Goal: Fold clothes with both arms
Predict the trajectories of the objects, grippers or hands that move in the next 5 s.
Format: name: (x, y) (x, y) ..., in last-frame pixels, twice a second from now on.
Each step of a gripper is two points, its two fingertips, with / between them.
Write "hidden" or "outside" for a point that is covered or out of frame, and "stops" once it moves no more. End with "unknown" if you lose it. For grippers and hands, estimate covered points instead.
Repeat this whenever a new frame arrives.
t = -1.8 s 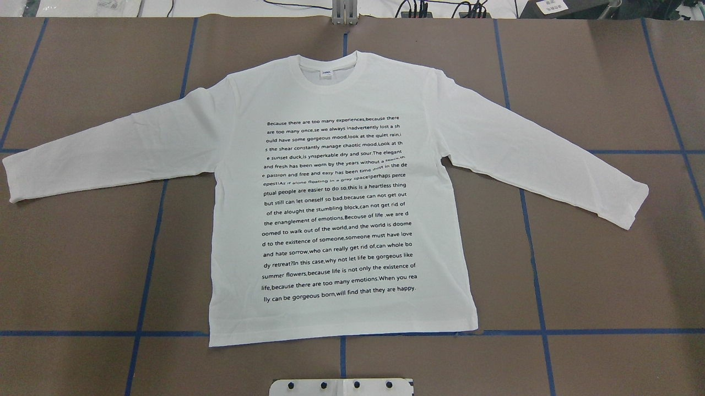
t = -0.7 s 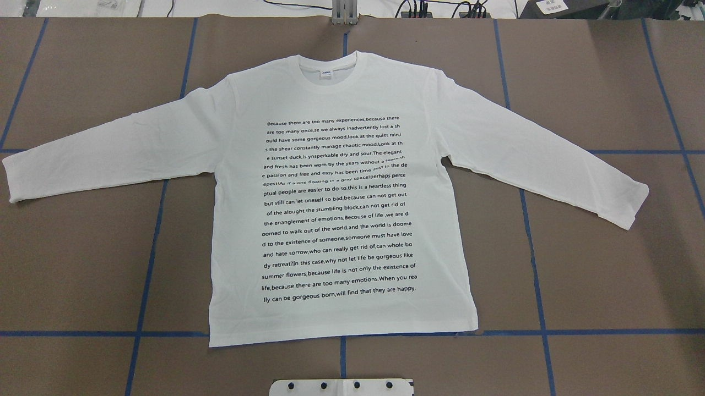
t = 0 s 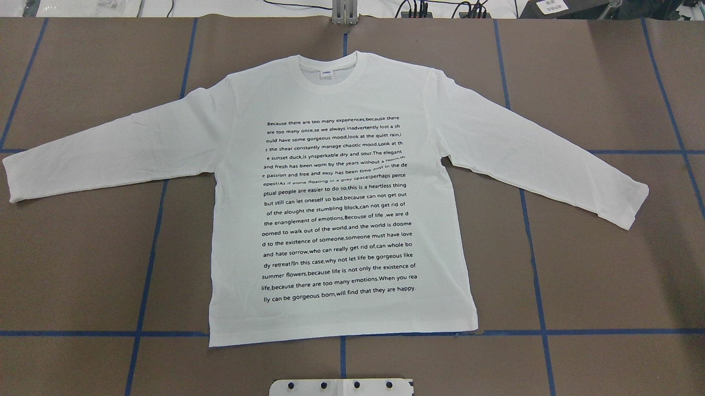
robot's right gripper: outside (676, 169)/outside (646, 181)/(683, 179) (625, 181)/(661, 179) (620, 187)/(655, 186) (620, 191)/(653, 190) (621, 193)/(650, 191) (623, 192)/(637, 191) (630, 179)/(631, 179) (628, 147)/(629, 147) (551, 87)/(552, 87)

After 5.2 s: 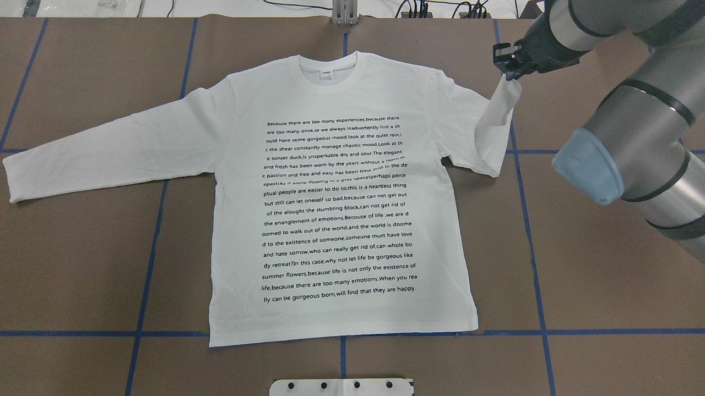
robot's left gripper: outside outside outside outside outside outside outside outside outside outside/(9, 205) outside/(20, 210)
robot's right gripper: (506, 75)/(508, 75) (394, 57)/(396, 57) (287, 86)/(289, 87) (249, 121)/(256, 122) (220, 104)/(257, 113) (280, 60)/(325, 71) (408, 52)/(456, 54) (539, 89)/(586, 78) (587, 108)/(634, 94) (590, 109)/(638, 96) (592, 111)/(639, 97)

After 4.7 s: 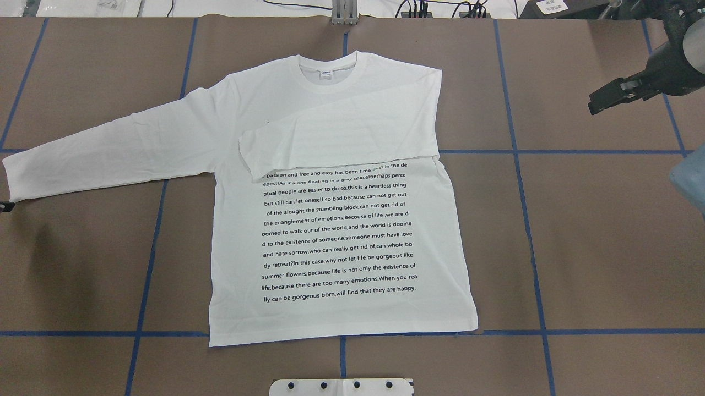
white long-sleeve printed shirt: (311, 195) (311, 195) (311, 195) (311, 195) (311, 195) (312, 195) (314, 195) (316, 195) (323, 196) (329, 197) (334, 199)
robot's left gripper: outside/(13, 207) (1, 189)/(23, 208) (11, 191)/(26, 203) (12, 191)/(26, 204) (14, 194)/(26, 204) (19, 198)/(22, 201) (28, 194)/(29, 194) (62, 150)/(63, 150) (129, 89)/(130, 89) (238, 42)/(239, 42) (334, 68)/(335, 68)

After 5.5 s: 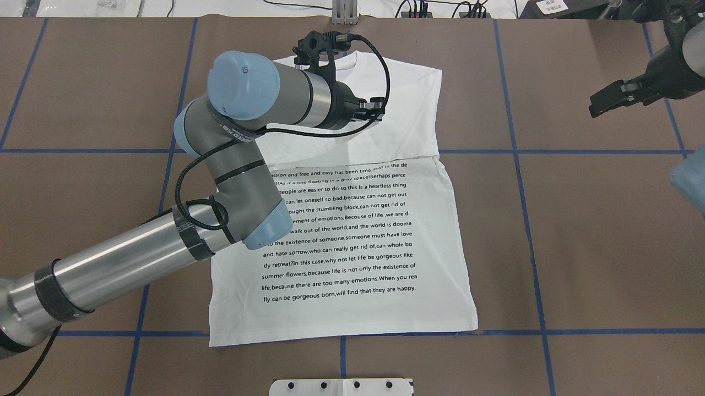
robot's left gripper: (379, 115)/(380, 114) (366, 139)/(401, 139) (290, 110)/(330, 120) (207, 81)/(243, 99) (188, 85)/(223, 104) (179, 90)/(214, 110) stops
robot's right gripper: (591, 112)/(639, 101) (584, 109)/(632, 98) (484, 107)/(531, 103) (390, 118)/(432, 116) (347, 140)/(381, 139) (333, 142)/(361, 142) (335, 146)/(361, 146) (339, 148)/(360, 148) (343, 148)/(355, 148) (350, 144)/(351, 144) (399, 132)/(400, 131)

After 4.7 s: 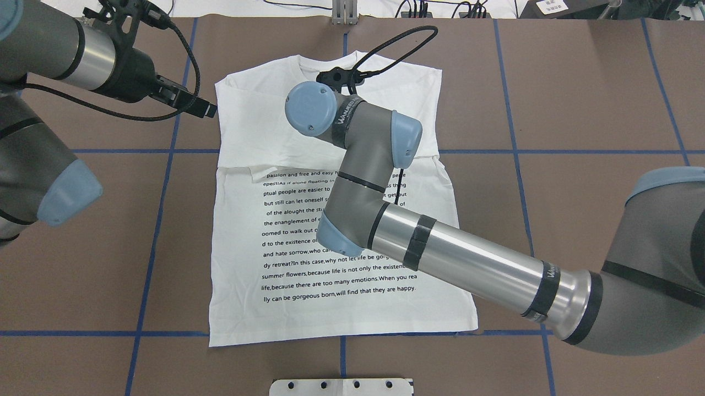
robot's left gripper: (179, 92)/(214, 111) (179, 92)/(214, 111) (179, 92)/(214, 111) (181, 93)/(217, 113) (175, 126)/(212, 142) (183, 208)/(223, 220) (182, 283)/(225, 288) (182, 306)/(225, 309) (191, 325)/(225, 328) (196, 334)/(222, 337) (201, 337)/(227, 339)
robot's right gripper: (359, 138)/(359, 138) (417, 130)/(418, 130) (427, 123)/(433, 122) (406, 124)/(439, 120) (437, 170)/(481, 166) (452, 232)/(499, 234) (454, 282)/(501, 286) (451, 291)/(498, 296) stops

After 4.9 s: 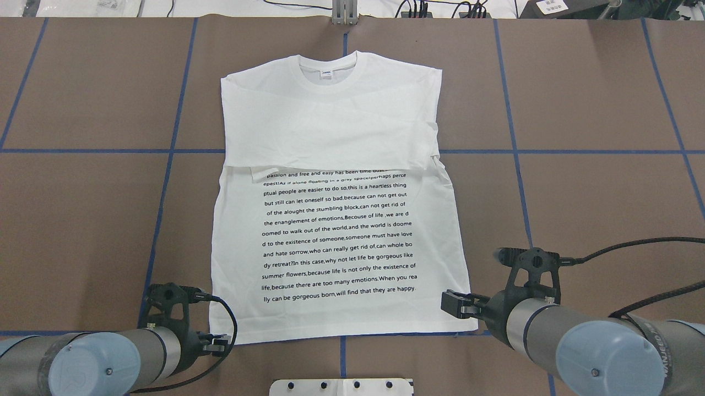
robot's left gripper: (200, 337)/(226, 339) (206, 338)/(228, 340) (211, 339)/(232, 341) (212, 340)/(233, 342) (218, 340)/(226, 341) (223, 337)/(223, 337) (231, 335)/(232, 335) stops
robot's right gripper: (448, 295)/(495, 299) (448, 295)/(494, 299) (448, 295)/(494, 299) (447, 295)/(494, 299) (447, 296)/(493, 299) (447, 299)/(493, 302) (445, 313)/(486, 315) (458, 315)/(489, 316) (458, 318)/(488, 319) (456, 318)/(482, 319) (456, 316)/(480, 317)

